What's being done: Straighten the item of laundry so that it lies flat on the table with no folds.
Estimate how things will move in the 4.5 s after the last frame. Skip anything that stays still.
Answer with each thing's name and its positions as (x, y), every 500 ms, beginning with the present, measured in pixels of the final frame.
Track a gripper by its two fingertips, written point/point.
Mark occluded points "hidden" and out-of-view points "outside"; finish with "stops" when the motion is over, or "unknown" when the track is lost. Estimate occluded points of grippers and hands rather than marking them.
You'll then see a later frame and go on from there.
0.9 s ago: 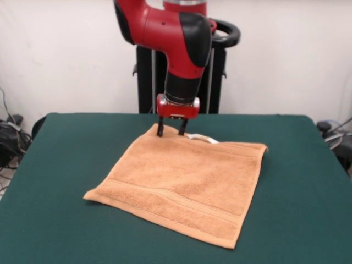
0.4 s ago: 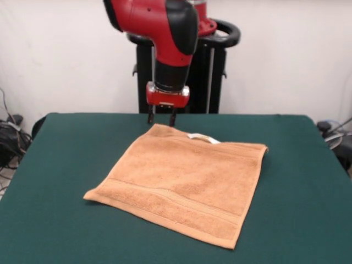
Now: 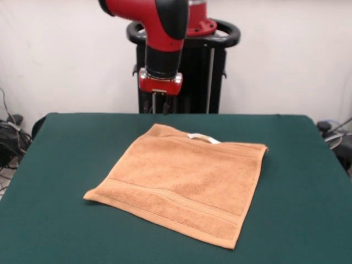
orange towel: (186, 181) (186, 181) (187, 181) (187, 181) (183, 179) (183, 179) (181, 177) (178, 174) stops
gripper: (166, 111)/(152, 110) (171, 123)/(157, 123) (177, 133)/(163, 133) (178, 133)/(163, 132) (167, 129)/(153, 129) (166, 129)/(153, 129) (165, 129)/(152, 129) (158, 122)/(145, 123) (154, 102)/(140, 103) (159, 104)/(146, 104)

